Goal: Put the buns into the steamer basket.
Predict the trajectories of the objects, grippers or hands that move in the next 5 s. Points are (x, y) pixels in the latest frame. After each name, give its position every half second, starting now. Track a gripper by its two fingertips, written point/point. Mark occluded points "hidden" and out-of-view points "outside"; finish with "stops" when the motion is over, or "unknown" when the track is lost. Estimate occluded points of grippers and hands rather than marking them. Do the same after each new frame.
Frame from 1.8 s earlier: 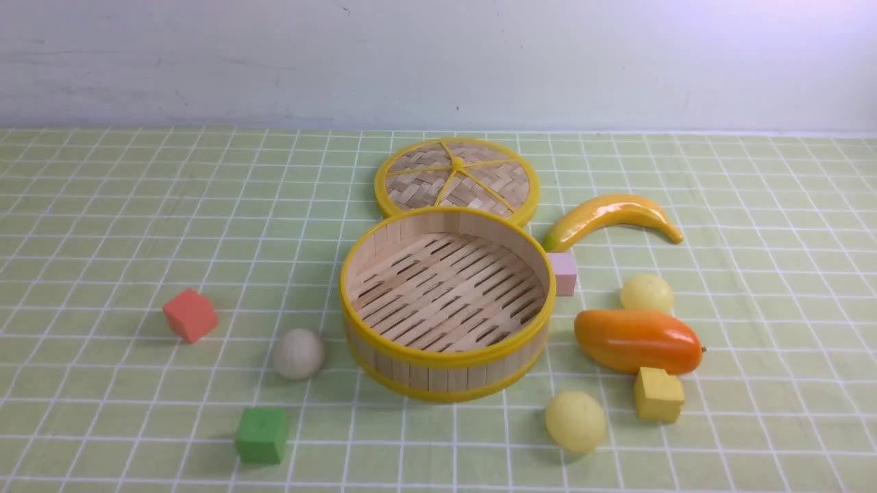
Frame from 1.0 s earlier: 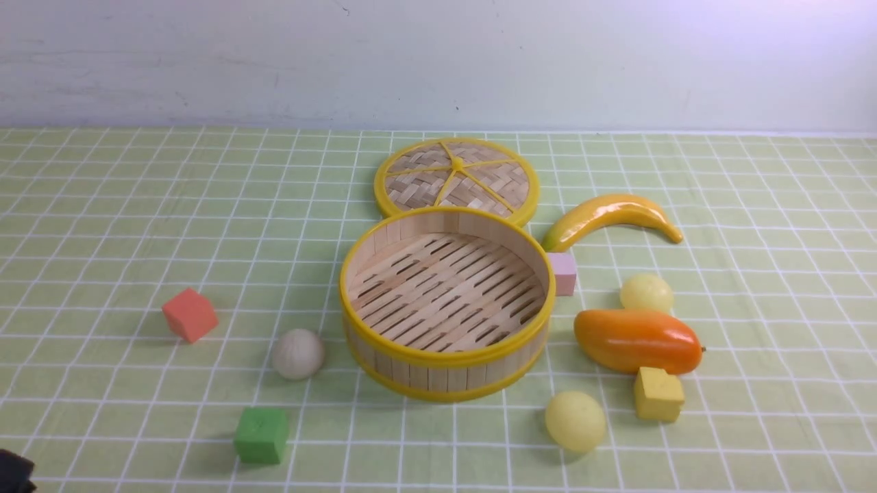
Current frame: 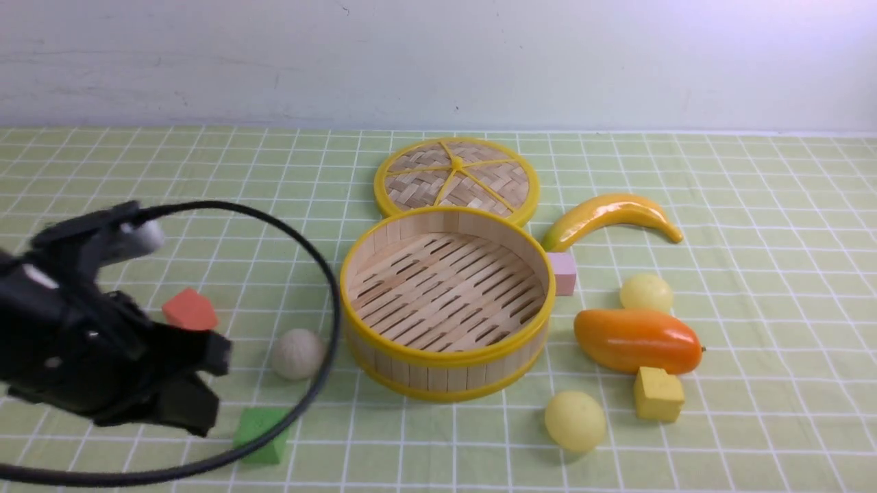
white bun: (297, 353) (297, 353) (297, 354) (297, 340) (339, 313) (403, 307) stops
robot's left gripper: (210, 410)/(210, 410) (291, 331)/(292, 331) (300, 334)/(332, 337) (311, 342)/(325, 343) (359, 265)/(359, 265) (410, 290)/(425, 294) (377, 184)/(384, 184) (191, 377)/(191, 377) outside outside outside
robot's right gripper: outside outside outside outside outside outside outside outside outside (823, 459)/(858, 461) (587, 413)/(614, 407)

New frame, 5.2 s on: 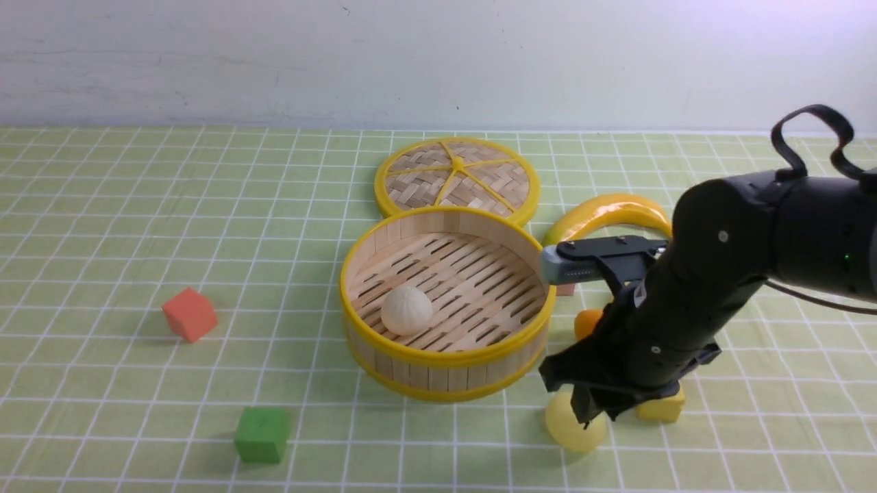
yellow bun: (575, 420) (575, 421) (582, 407) (523, 344) (492, 315) stops
yellow bun: hidden hidden hidden (647, 297) (647, 297) (647, 297) (647, 297) (645, 296) (652, 284) (575, 256) (465, 263)
robot's right gripper: (573, 414)/(600, 408) (560, 416)/(586, 410) (578, 409)/(580, 409) (504, 273)/(506, 272) (471, 295)/(502, 287) (663, 279)/(697, 275) (641, 273)/(669, 276) (637, 279)/(664, 281) (651, 283)/(653, 283) (523, 206)/(525, 206) (437, 251)/(446, 251)

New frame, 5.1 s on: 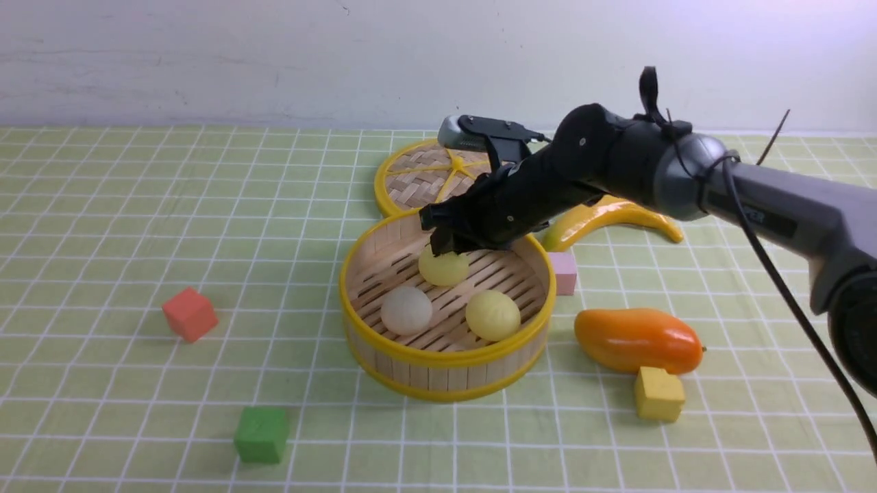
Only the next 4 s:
robot's right gripper: (433, 247)/(449, 247) (570, 216)/(589, 212) (743, 348)/(743, 348) (868, 333)/(869, 333) outside outside stops

